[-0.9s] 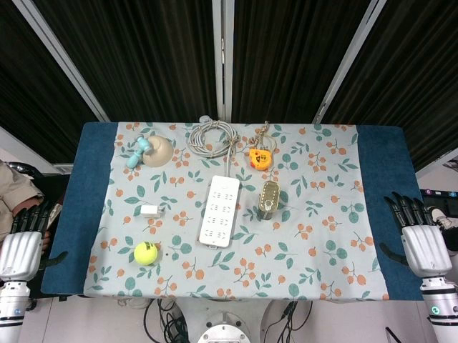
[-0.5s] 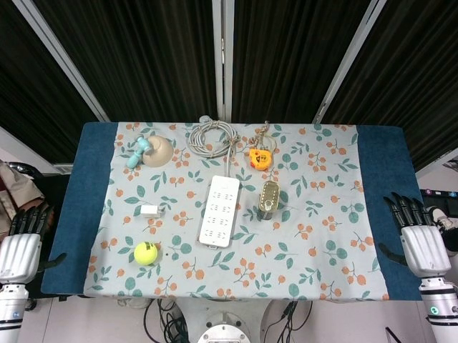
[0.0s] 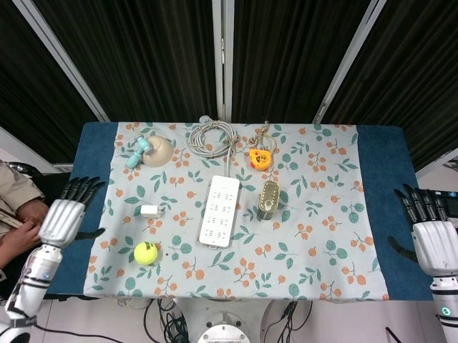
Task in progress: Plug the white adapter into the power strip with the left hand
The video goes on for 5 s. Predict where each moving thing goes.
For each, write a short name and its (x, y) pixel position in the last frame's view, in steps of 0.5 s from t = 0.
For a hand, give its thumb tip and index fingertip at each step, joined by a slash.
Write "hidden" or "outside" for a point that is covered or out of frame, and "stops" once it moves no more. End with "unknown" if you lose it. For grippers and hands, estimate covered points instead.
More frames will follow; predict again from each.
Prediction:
left robot hand: (104, 229)/(104, 182) (145, 219)/(147, 187) (151, 220)/(149, 196) (151, 217)/(148, 202) (146, 213)/(145, 201) (144, 211)/(146, 199) (148, 215)/(153, 201) (149, 221)/(155, 201) (152, 221)/(154, 203) (152, 218)/(152, 205) (152, 213)/(151, 201)
right robot hand: (389, 237)/(394, 189) (391, 236)/(398, 188) (389, 235)/(395, 188) (388, 236)/(395, 188) (390, 237)/(396, 189) (391, 238)/(399, 191) (394, 239)/(402, 192) stops
human hand on the left: (33, 222)/(40, 226) (33, 219)/(42, 222) (37, 218)/(48, 221) (38, 218)/(51, 221) (37, 220)/(50, 221) stops

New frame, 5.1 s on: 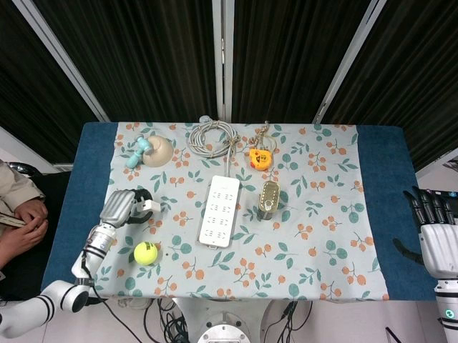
white adapter: (150, 207) (177, 203) (198, 209) (208, 212) (210, 213) (209, 214) stops
left robot hand: (152, 212)/(150, 200) (178, 209)/(180, 198) (198, 216)/(204, 203) (209, 220)/(215, 207) (212, 221)/(216, 208) (212, 222)/(216, 209) (211, 222)/(215, 209) (209, 222)/(215, 209) (210, 223)/(216, 210) (212, 224)/(217, 211) (210, 224)/(218, 206)
right robot hand: (394, 239)/(404, 191) (394, 238)/(404, 190) (397, 239)/(407, 191) (398, 239)/(408, 191) (398, 239)/(408, 191) (398, 239)/(409, 191) (398, 240)/(409, 192) (398, 240)/(409, 192) (401, 241)/(411, 193) stops
human hand on the right: (21, 216)/(34, 225) (21, 212)/(27, 221) (24, 212)/(37, 219) stops

